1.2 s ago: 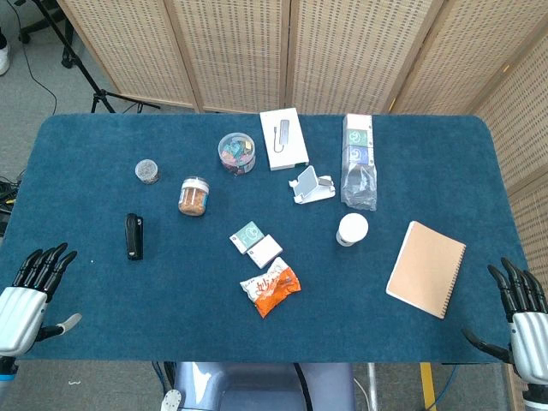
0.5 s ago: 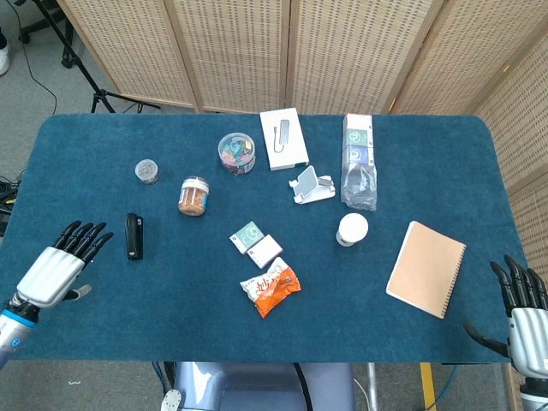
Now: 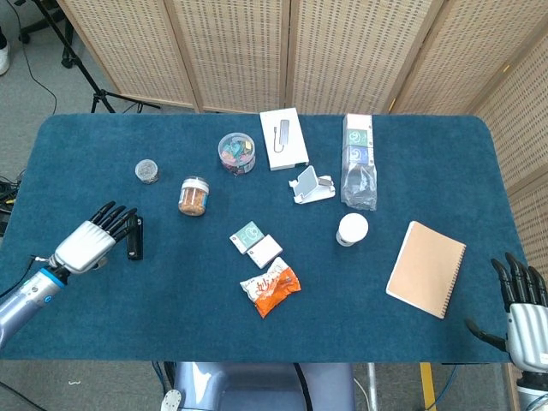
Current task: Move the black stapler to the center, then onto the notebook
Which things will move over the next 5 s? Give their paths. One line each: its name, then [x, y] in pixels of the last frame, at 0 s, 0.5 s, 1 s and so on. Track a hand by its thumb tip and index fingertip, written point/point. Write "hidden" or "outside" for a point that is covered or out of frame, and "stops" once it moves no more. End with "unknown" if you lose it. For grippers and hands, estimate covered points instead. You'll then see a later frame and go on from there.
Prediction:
black stapler: [134, 236] [134, 237] [148, 244] [191, 262] [217, 276] [224, 282] [228, 285] stops
left robot hand: [105, 261]/[137, 224] [137, 255]/[153, 231] [153, 262]/[164, 244] [195, 280]/[207, 270] [225, 292]/[239, 289] [215, 287]/[239, 273] [167, 279]/[187, 239] [103, 284]/[99, 221] [80, 295]/[70, 229] [76, 294]/[65, 226] [77, 294]/[66, 226]
right robot hand: [465, 320]/[492, 259] [465, 320]/[492, 258] [465, 320]/[490, 259] [466, 320]/[492, 259] [468, 320]/[497, 259] [466, 321]/[493, 260] [457, 321]/[476, 260] [408, 314]/[400, 262] [307, 307]/[277, 278] [223, 306]/[207, 295] [220, 304]/[205, 283]

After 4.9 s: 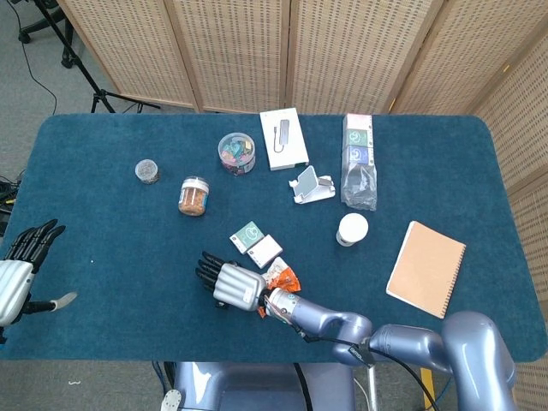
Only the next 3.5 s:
black stapler: [228, 285] [231, 286] [240, 267] [332, 228] [416, 247] [425, 259] [429, 265] [429, 265]
left robot hand: [76, 294]/[65, 226] [78, 295]/[68, 227] [79, 296]/[71, 228] [87, 302]/[84, 235] [94, 308]/[94, 241] stops
right robot hand: [219, 305]/[204, 285] [223, 303]/[211, 275] [229, 287]/[219, 267] [316, 248]/[312, 233] [402, 267]/[394, 259] [411, 275]/[405, 256] [415, 280]/[407, 257] [414, 278]/[399, 247]

